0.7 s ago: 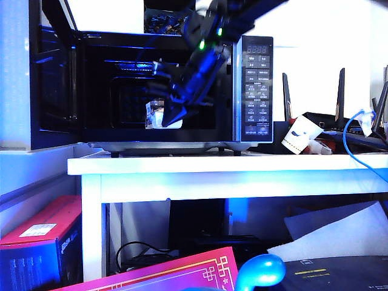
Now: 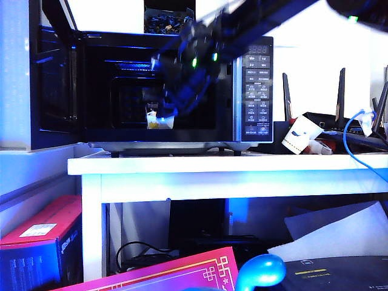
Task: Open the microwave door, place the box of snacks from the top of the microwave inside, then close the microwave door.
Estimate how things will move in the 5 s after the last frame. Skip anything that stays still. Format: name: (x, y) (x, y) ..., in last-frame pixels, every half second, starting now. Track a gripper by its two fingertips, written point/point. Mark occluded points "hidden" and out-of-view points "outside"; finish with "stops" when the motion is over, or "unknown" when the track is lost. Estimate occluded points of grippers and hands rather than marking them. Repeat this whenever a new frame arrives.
black microwave door: (41, 74) (41, 74) (41, 74) (41, 74) (91, 74) (138, 76) (154, 82) (154, 83) stops
robot's left gripper: outside outside outside outside (64, 11)/(64, 11) (144, 22)/(144, 22) (192, 38)/(192, 38) (222, 42)/(222, 42) (221, 50)/(221, 50) (203, 42)/(203, 42) outside
robot's right gripper: (157, 117)/(158, 117) (162, 118)/(163, 118) outside outside outside outside stops

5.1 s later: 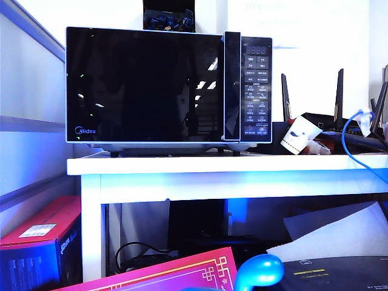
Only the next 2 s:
robot's left gripper: outside outside outside (3, 41)/(3, 41) (5, 144)/(5, 144)

